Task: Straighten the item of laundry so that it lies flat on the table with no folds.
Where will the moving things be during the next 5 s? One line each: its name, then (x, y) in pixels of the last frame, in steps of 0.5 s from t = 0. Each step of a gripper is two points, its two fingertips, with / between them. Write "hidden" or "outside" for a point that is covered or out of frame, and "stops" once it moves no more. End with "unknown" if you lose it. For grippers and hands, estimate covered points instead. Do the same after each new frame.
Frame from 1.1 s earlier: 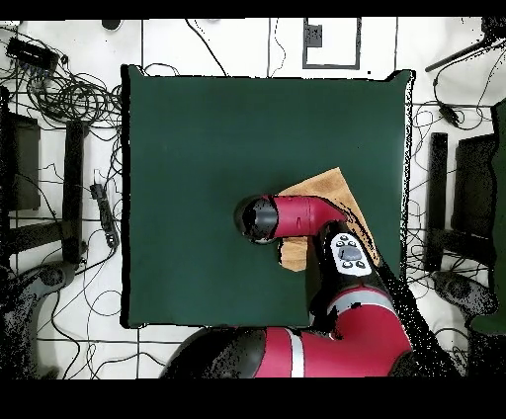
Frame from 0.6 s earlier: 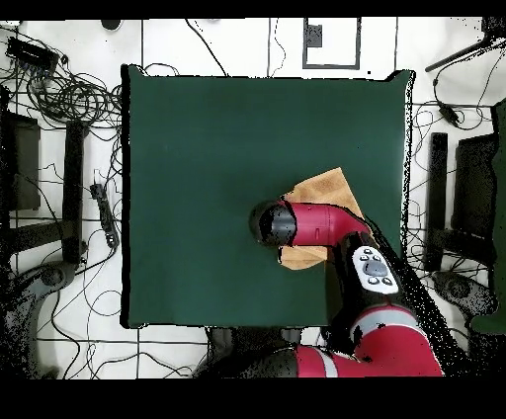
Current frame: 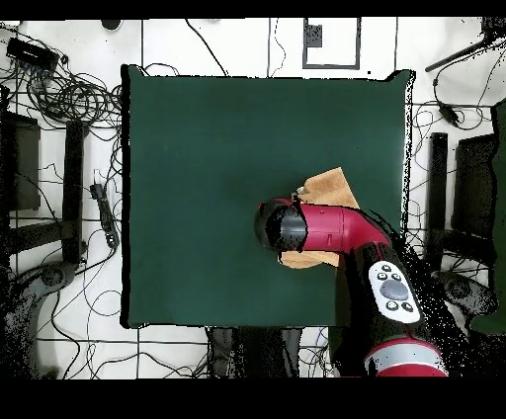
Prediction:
orange towel: (328, 223) (329, 223) (329, 222) (330, 222) (331, 222) (333, 223) (334, 223) (331, 223) (323, 222) (307, 219) (292, 215)
gripper: (276, 207)/(292, 205) (280, 203)/(296, 201) (281, 196)/(296, 194) (282, 194)/(297, 192) (294, 191)/(294, 191) (303, 189)/(303, 189) (302, 189)/(302, 189) (293, 189)/(293, 189) (271, 189)/(271, 189) (254, 189)/(254, 189) (230, 185)/(230, 185)

